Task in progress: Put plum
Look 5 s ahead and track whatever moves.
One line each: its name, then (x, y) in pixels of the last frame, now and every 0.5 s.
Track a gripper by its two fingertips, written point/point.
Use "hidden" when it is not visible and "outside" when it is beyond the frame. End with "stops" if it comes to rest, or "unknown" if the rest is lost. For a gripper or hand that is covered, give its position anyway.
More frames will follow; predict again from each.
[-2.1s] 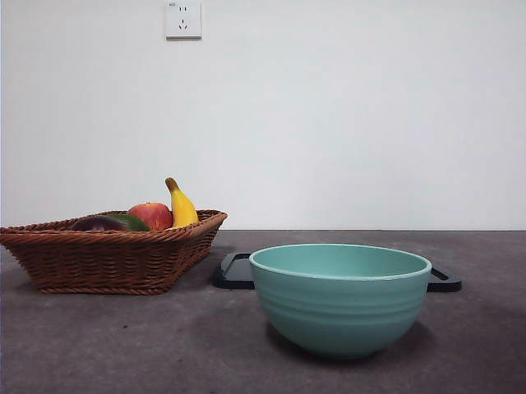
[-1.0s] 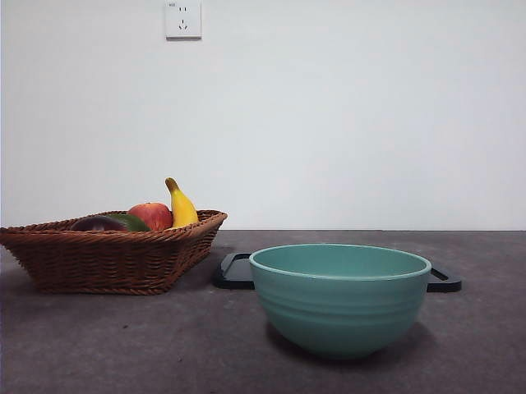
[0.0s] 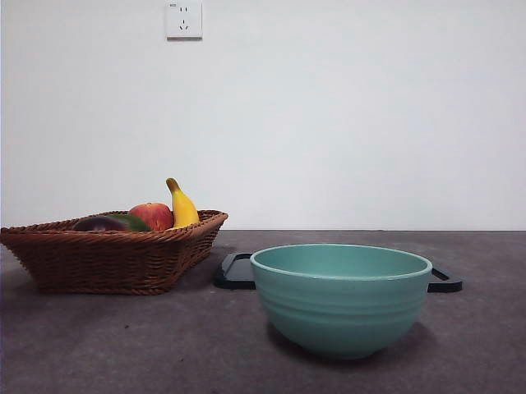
dark red plum: (99, 241) (99, 241) (99, 241) (99, 241) (99, 241) (99, 241) (99, 241) (98, 241) (121, 193) (164, 108) (259, 72)
left gripper: outside outside (40, 11)/(92, 0) (47, 90)/(105, 66) (67, 168)/(126, 154) (72, 223)/(130, 215) (75, 254)/(132, 248) (77, 261)/(127, 254) (103, 211)/(149, 199) (144, 125)/(191, 102) (239, 106)/(289, 56)

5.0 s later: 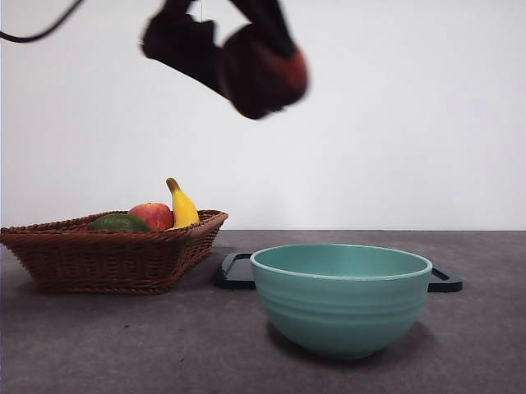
dark red plum: (263, 71) (334, 236) (337, 284) (338, 293) (344, 294) (344, 294) (344, 294) (344, 294) (344, 294) (342, 293) (325, 240)
teal ribbed bowl: (340, 300) (340, 300) (337, 300) (336, 301) (339, 301) (339, 301) (339, 301) (339, 301) (339, 301) (337, 300) (322, 248)
left gripper: (242, 105)/(293, 54) (309, 250)/(368, 236) (311, 292)/(380, 293) (296, 219)/(366, 204) (205, 64)/(259, 33) (78, 34)/(120, 0) (27, 81)/(65, 0) (17, 90)/(54, 0) (18, 90)/(55, 0) (20, 89)/(57, 0) (25, 88)/(62, 0)
right gripper: outside outside outside outside outside outside outside (405, 136)/(458, 172) (363, 239)/(413, 255) (369, 276)/(380, 279) (359, 231)/(369, 234)

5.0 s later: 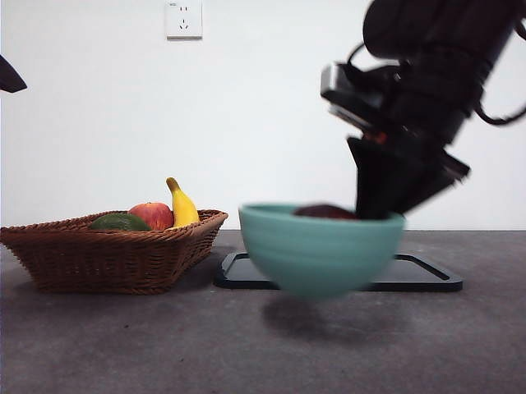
dark red plum: (325, 242) (318, 197) (324, 238) stops
teal ribbed bowl: (322, 250) (316, 205) (322, 246) stops
left gripper: (25, 88)/(62, 0) (25, 88)/(62, 0) (27, 87)/(64, 0) (28, 87)/(65, 0) (38, 83)/(74, 0) (53, 76)/(89, 0) (82, 59)/(117, 0) (186, 45)/(226, 0) (275, 128)/(325, 97) (298, 208)/(351, 195) (301, 222)/(352, 219)
right gripper: (360, 232)/(370, 236) (348, 196)/(356, 198) (354, 238)/(362, 240) (378, 119)/(404, 127) (460, 8)/(484, 22) (505, 45)/(524, 79) stops

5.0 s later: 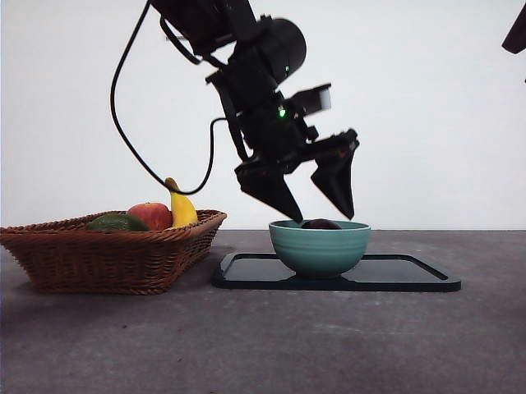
dark red plum: (322, 240) (324, 240) (318, 203) (253, 91) (133, 36) (81, 108) (87, 193) (93, 228) (88, 240) stops
left gripper: (301, 222)/(352, 218) (310, 240)/(348, 238) (302, 199)/(340, 196) (236, 90)/(272, 78) (114, 36)/(151, 17) (59, 108)/(106, 87) (69, 189)/(110, 180) (79, 223)/(118, 218) (78, 228)/(123, 220) (79, 160)/(126, 134) (68, 73)/(109, 27)
right gripper: (505, 49)/(524, 81) (505, 49)/(524, 81) (504, 48)/(524, 80) (501, 47)/(522, 79) (493, 41)/(514, 75) (491, 39)/(513, 74) stops

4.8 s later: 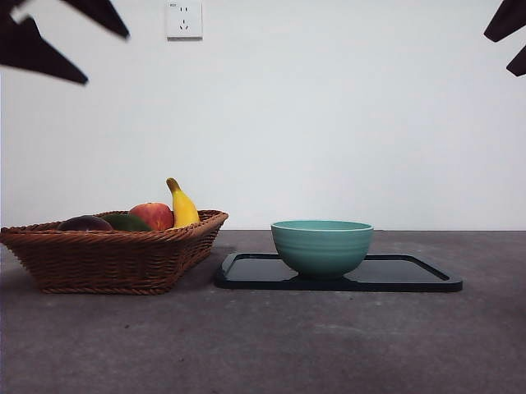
teal ribbed bowl: (322, 249) (322, 249) (322, 249) (322, 249) (322, 249) (327, 192) (347, 106) (351, 121) (345, 250) (351, 302) (351, 304)
left gripper: (86, 82)/(128, 37) (46, 61)/(86, 14) (21, 48)/(59, 0) (21, 48)/(59, 0) (33, 32)/(70, 0) (38, 22)/(75, 0) (42, 16)/(79, 0) stops
right gripper: (487, 38)/(510, 71) (487, 38)/(510, 71) (460, 41)/(498, 79) (366, 108)/(407, 129) (344, 226)/(383, 239) (356, 183)/(376, 190) (385, 105)/(394, 109) (389, 117)/(401, 121) (379, 236)/(392, 237) (375, 272)/(398, 272) (363, 164)/(397, 173)

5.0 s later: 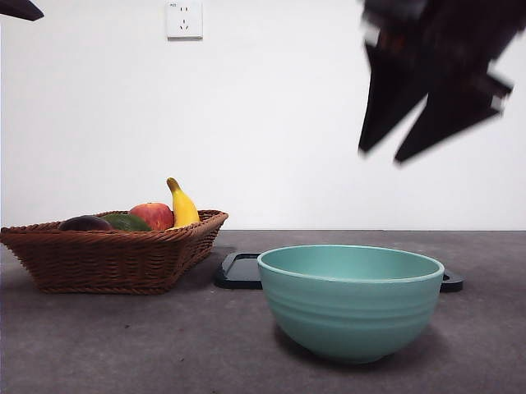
right gripper: (362, 153)/(397, 163) (440, 0)/(471, 28) (464, 0)/(489, 32) (457, 0)/(480, 19) (454, 0)/(477, 14) stops

